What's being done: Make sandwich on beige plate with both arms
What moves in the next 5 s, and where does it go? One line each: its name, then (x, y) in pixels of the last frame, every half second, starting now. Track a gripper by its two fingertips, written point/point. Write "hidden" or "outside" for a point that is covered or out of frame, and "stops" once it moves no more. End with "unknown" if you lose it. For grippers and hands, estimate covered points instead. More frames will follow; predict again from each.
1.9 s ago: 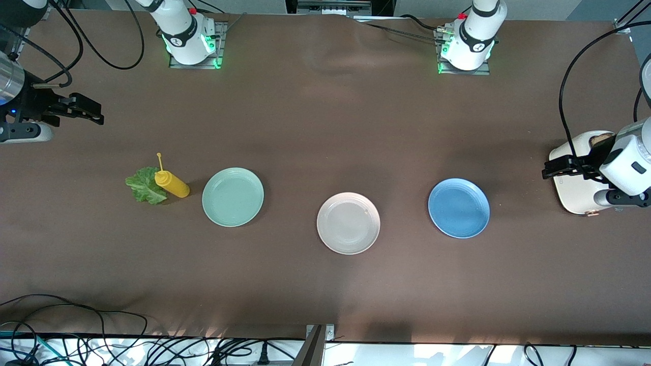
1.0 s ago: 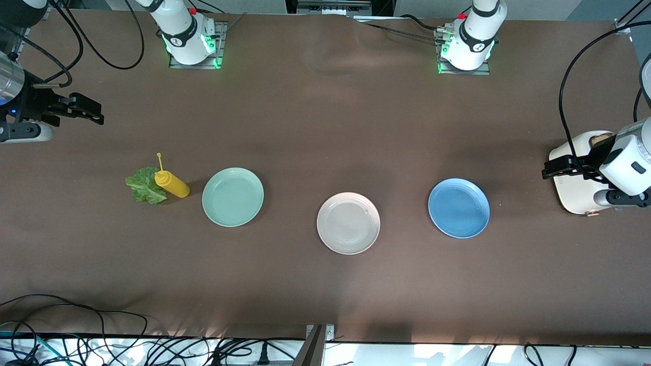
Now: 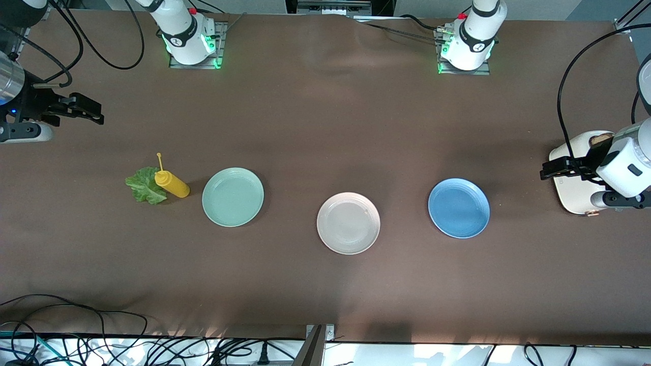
robot's left gripper: (542, 175)/(580, 176) (542, 176)/(579, 176) (542, 176)/(580, 176) (560, 176)/(597, 175) (621, 167)/outside (620, 164)/outside (606, 157)/(635, 154) (601, 155)/(628, 153) (602, 153)/(625, 150) (606, 151)/(617, 150) (618, 148)/(622, 148)

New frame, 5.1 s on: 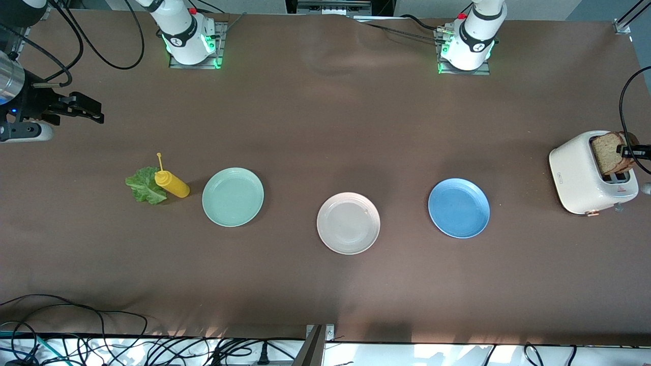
bread slice: (607, 155) (609, 152) (567, 155) (497, 178) (425, 206) (370, 227) (348, 231) stops
robot's left gripper: (619, 149)/(623, 149) (623, 143)/(627, 143) (586, 142)/(589, 142) (498, 157)/(500, 157) (426, 194)/(428, 192) (371, 220)/(373, 219) (350, 220)/(351, 218) (345, 218)/(347, 217) (344, 217)/(345, 216) (344, 218)/(346, 216) (343, 225)/(356, 214)

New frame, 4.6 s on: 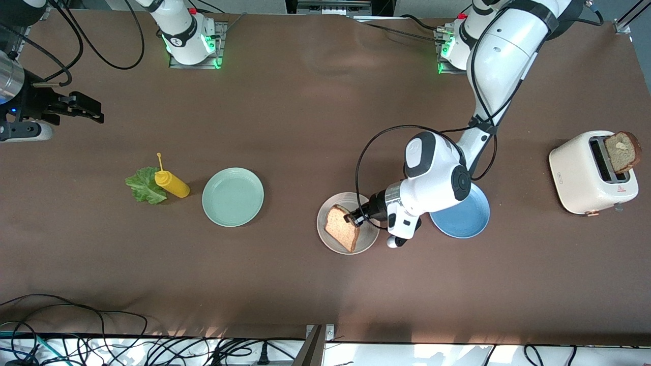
robot's left gripper: (344, 218)/(347, 216) (344, 226)/(359, 213) (350, 216)/(371, 204) (374, 220)/(396, 209) (429, 213)/(455, 202) (509, 190)/(543, 185) (549, 189)/(584, 186) stops

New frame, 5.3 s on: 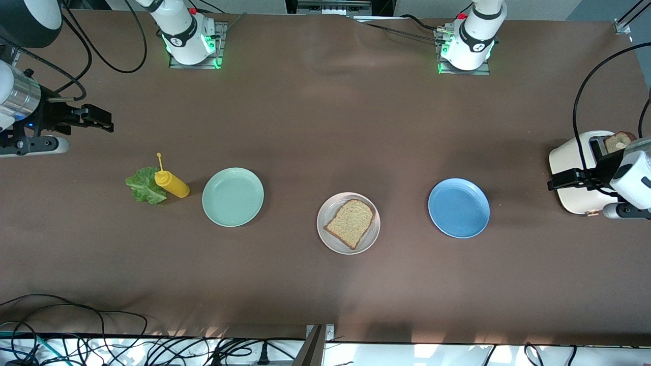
green lettuce leaf: (146, 185) (146, 185) (146, 185) (146, 185) (146, 185) (146, 185) (146, 185) (145, 185) (128, 181) (128, 175) (169, 173)
robot's right gripper: (71, 131)/(110, 128) (67, 143)/(104, 133) (74, 153)/(107, 136) (83, 170)/(113, 155) (98, 185)/(127, 172) (119, 195)/(144, 182) (130, 196)/(153, 183) (136, 194)/(147, 186) (124, 188)/(127, 185) (120, 179)/(122, 177) (158, 177)/(161, 175)

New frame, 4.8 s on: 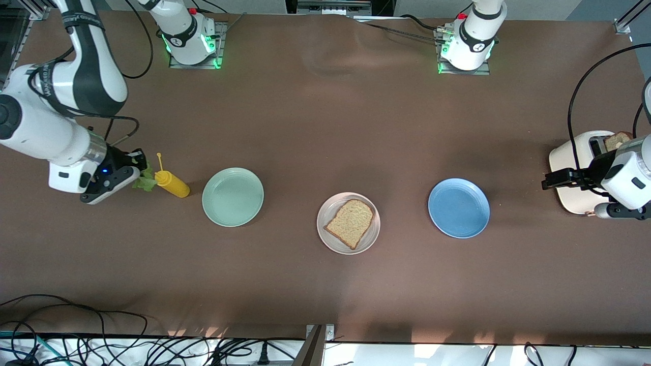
green lettuce leaf: (141, 175) (205, 171) (269, 166) (334, 185) (345, 200) (352, 206) (350, 206) (348, 206) (344, 205) (343, 204) (337, 207)
robot's right gripper: (139, 178)/(141, 176) (192, 171)/(194, 170) (262, 165)/(265, 164) (324, 180)/(326, 180) (337, 199)/(339, 200) (346, 207)/(349, 207) (339, 211)/(348, 212) (325, 205)/(351, 209) (317, 203)/(343, 207) stops

